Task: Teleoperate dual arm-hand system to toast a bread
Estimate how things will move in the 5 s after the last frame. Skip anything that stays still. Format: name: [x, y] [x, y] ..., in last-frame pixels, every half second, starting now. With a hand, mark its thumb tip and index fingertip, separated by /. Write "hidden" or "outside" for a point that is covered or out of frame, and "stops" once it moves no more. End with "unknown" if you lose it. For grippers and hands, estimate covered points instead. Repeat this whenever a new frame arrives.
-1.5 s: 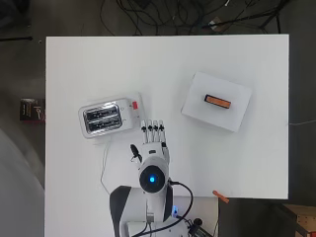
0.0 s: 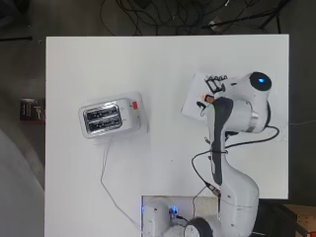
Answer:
slice of bread: [218, 102] [218, 102] [198, 102] [165, 101] [140, 105] [115, 109] [100, 110] [94, 113] [102, 112] stops
five-fingered robot hand: [197, 103]/[205, 80] [212, 106]/[218, 90] [200, 108]/[202, 95] [171, 109]/[167, 96] [146, 110]/[141, 98] [121, 112]/[115, 100] [108, 111]/[101, 100] [101, 115]/[93, 105] [102, 117]/[81, 90] [132, 97]/[138, 73] [135, 98]/[142, 76]

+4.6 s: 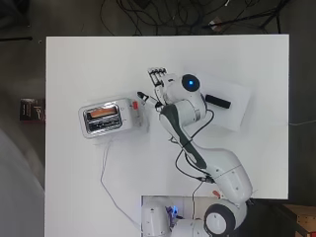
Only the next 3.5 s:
five-fingered robot hand: [138, 93]/[150, 70] [134, 99]/[140, 78] [136, 101]/[140, 82] [132, 103]/[134, 81] [128, 105]/[129, 80] [127, 105]/[130, 79] [130, 103]/[135, 77] [133, 101]/[140, 76]

